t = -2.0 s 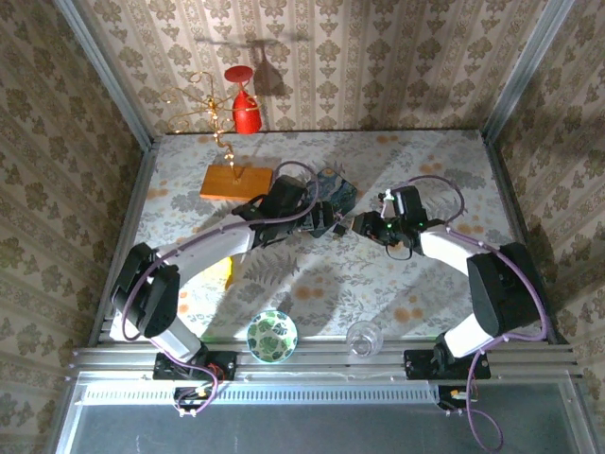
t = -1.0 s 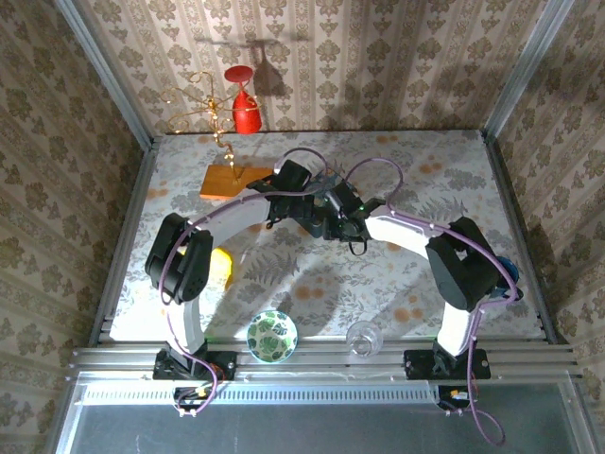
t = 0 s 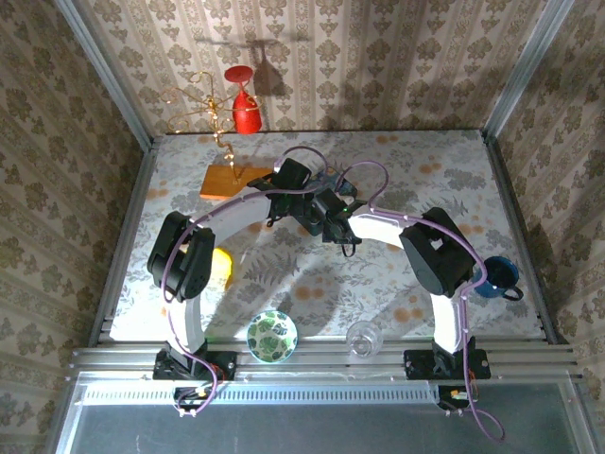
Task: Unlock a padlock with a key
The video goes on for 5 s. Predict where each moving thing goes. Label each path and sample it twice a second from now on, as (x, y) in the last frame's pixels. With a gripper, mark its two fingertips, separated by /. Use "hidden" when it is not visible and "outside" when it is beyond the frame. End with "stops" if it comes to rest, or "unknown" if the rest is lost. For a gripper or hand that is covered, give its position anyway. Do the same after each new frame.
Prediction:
blue painted tin box: (323, 201) (323, 201) (323, 201) (322, 201) (322, 201) (320, 200) (317, 199) (313, 196) (311, 195) (314, 192) (318, 190)
robot's right gripper: (332, 229)/(351, 230) (334, 227)/(349, 228) (335, 225)/(351, 225) (335, 224)/(349, 224) (338, 223)/(347, 223) (338, 221)/(347, 222) (342, 217)/(351, 217) (340, 205)/(348, 206) (343, 202)/(351, 202) (343, 195)/(351, 197) (351, 199)/(358, 201)

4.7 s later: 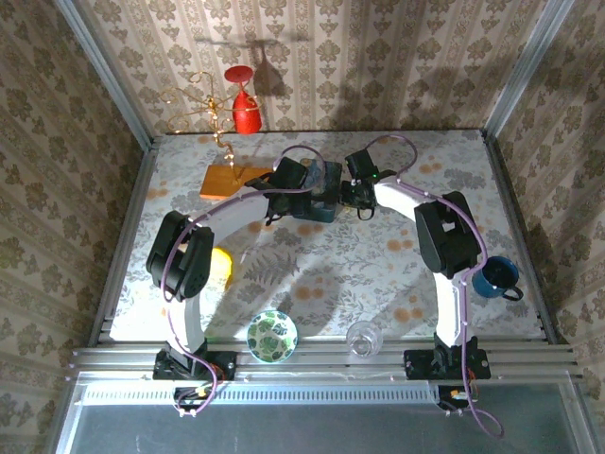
blue painted tin box: (317, 190) (319, 190) (320, 190) (320, 190) (316, 190) (311, 191) (308, 192) (314, 195) (320, 199) (328, 206) (330, 207)
robot's left gripper: (280, 203)/(303, 203) (271, 203)/(303, 202) (285, 189)/(318, 193) (312, 189)/(341, 204) (296, 200)/(323, 216) (276, 205)/(306, 218) (264, 201)/(297, 198) (273, 205)/(296, 197) (288, 200)/(302, 196) (301, 203)/(317, 199) (252, 189)/(283, 180)
robot's right gripper: (346, 194)/(354, 195) (354, 212)/(362, 214) (361, 216)/(369, 218) (374, 225)/(382, 227) (381, 233)/(389, 234) (377, 226)/(395, 229) (340, 161)/(356, 164) (319, 160)/(330, 161) (339, 179)/(344, 180) (353, 197)/(364, 199) (377, 189)/(396, 192)

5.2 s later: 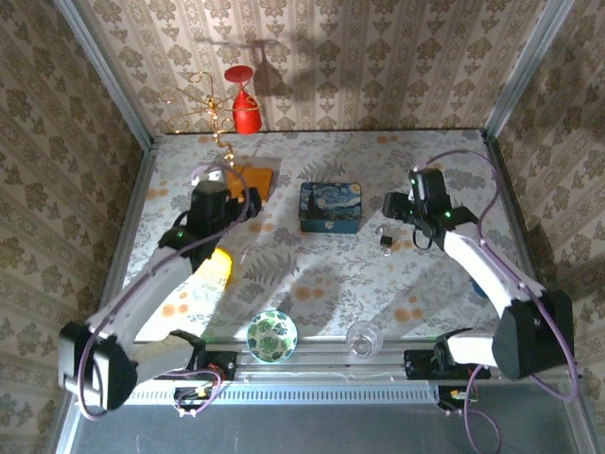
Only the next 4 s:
robot's left gripper: (217, 201)/(251, 191) (169, 239)/(205, 229) (167, 228)/(202, 221) (180, 219)/(213, 218) (181, 214)/(213, 212) stops
robot's right gripper: (392, 198)/(416, 202) (418, 220)/(454, 230) (424, 219)/(460, 228) (423, 217)/(459, 223) (419, 213)/(455, 218) (415, 211)/(449, 215) (415, 207)/(449, 211) (405, 205)/(438, 205) (404, 205)/(437, 205)

